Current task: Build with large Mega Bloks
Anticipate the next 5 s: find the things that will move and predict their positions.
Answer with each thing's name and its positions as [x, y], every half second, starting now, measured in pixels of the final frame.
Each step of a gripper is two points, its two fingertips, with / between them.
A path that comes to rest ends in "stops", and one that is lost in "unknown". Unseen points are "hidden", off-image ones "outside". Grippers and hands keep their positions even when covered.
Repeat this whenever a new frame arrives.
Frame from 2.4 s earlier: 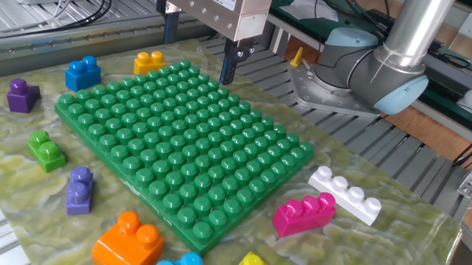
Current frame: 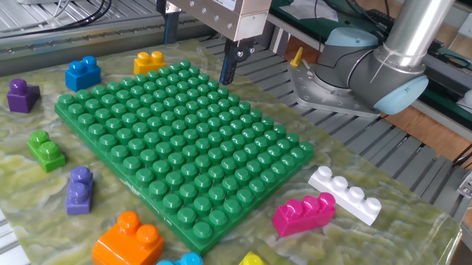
gripper: [223, 79]/[169, 44] [223, 79]/[169, 44] [223, 79]/[169, 44] [196, 63]/[193, 61] [197, 71]/[194, 69] [197, 75]/[194, 73] [196, 78]/[193, 75] [194, 74]/[191, 72] [184, 72]/[181, 70] [194, 75]/[191, 72] [200, 79]/[197, 76]

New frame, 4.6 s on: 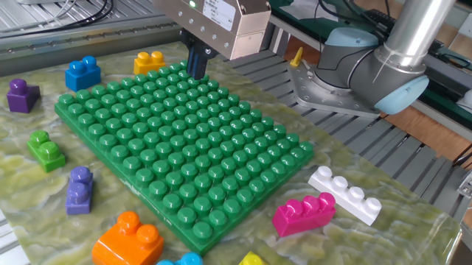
gripper: [195, 75]/[192, 72] [201, 80]/[198, 78] [210, 95]/[207, 92] [215, 103]/[211, 100] [220, 107]/[217, 105] [222, 107]/[219, 104] [225, 106]/[222, 104] [223, 105]/[220, 103] [226, 103]/[223, 100] [241, 106]/[237, 104] [277, 115]/[273, 112]

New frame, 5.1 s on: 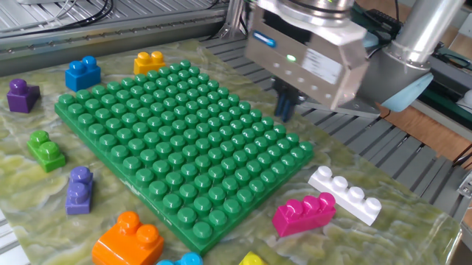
gripper: [281, 116]/[278, 114] [303, 119]/[299, 117] [311, 116]/[308, 114] [312, 118]/[300, 111] [310, 116]/[297, 110] [352, 129]/[339, 125] [371, 145]/[359, 143] [367, 152]/[346, 153] [356, 146]/[335, 149] [342, 137]/[322, 138] [348, 139]/[330, 143]

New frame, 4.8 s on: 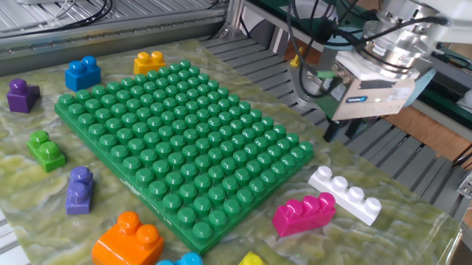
gripper: [344, 138]/[326, 141] [341, 143]/[325, 150] [344, 173]/[331, 182] [349, 179]/[338, 190] [350, 177]/[340, 188] [347, 182]/[336, 193] [342, 186]/[332, 196] [340, 191]/[334, 196] [340, 193]/[334, 198] [340, 195]/[338, 196] [346, 191]/[344, 192]

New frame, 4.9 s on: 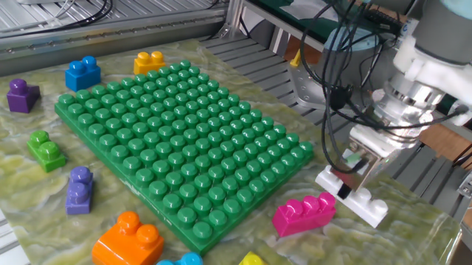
white four-stud block: [352, 196] [349, 168] [334, 144] [303, 131] [284, 130] [274, 133] [264, 138] [256, 144] [253, 145] [252, 143] [261, 137]
gripper: [345, 193]/[343, 194] [354, 175]/[352, 176] [333, 140]/[330, 139] [302, 124]/[299, 122] [280, 130]/[276, 128] [277, 131]/[274, 129] [269, 133]/[266, 131] [264, 142]/[260, 140] [256, 149]/[253, 147] [257, 146]/[254, 143] [266, 130]/[262, 129]

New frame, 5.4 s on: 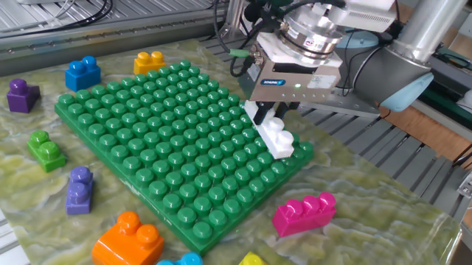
white four-stud block: [269, 130] [267, 140] [254, 144] [258, 150] [254, 155] [246, 163] [246, 166] [245, 168] [245, 170] stops
gripper: [265, 123]/[261, 123] [267, 135]/[264, 134] [260, 141]/[256, 139] [267, 146]/[264, 143] [261, 150]/[258, 148] [254, 157]/[251, 155] [255, 160]/[252, 157] [253, 163]/[250, 160] [253, 164]/[250, 162] [253, 167]/[250, 164] [255, 168]/[253, 166]

